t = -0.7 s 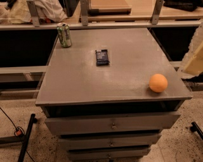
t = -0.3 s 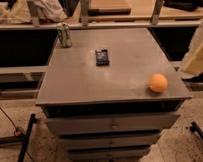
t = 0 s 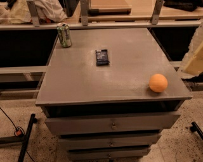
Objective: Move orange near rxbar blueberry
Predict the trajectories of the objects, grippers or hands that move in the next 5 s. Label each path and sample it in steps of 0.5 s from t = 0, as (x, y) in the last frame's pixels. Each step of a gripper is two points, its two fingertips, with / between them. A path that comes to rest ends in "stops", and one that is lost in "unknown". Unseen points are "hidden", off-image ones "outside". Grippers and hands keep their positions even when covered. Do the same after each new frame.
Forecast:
orange: (158, 83) (158, 83) (158, 83) (158, 83) (158, 83) (158, 83) (158, 83) (158, 84) (157, 85) (156, 85) (154, 84)
robot gripper with yellow fingers: (181, 75)/(202, 9) (180, 76)/(190, 7) (182, 82)/(188, 19) (182, 89)/(190, 35) (176, 93)/(185, 47) (169, 96)/(179, 53) (162, 99)/(173, 60) (156, 101)/(165, 66) (151, 97)/(157, 73) (147, 94)/(152, 77) (146, 92)/(150, 76)

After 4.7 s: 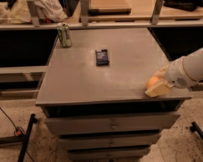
orange: (155, 85) (153, 84) (152, 82) (148, 76) (141, 61) (133, 53) (121, 50) (116, 50) (113, 51) (113, 51) (112, 53)
robot gripper with yellow fingers: (147, 93)/(151, 77) (145, 92)/(150, 76) (143, 90)/(148, 74) (140, 84)/(144, 69) (134, 69)/(138, 54) (125, 60)/(130, 46) (114, 57)/(119, 44) (109, 57)/(114, 44) (106, 57)/(112, 44) (106, 58)/(111, 45) (106, 60)/(111, 47)

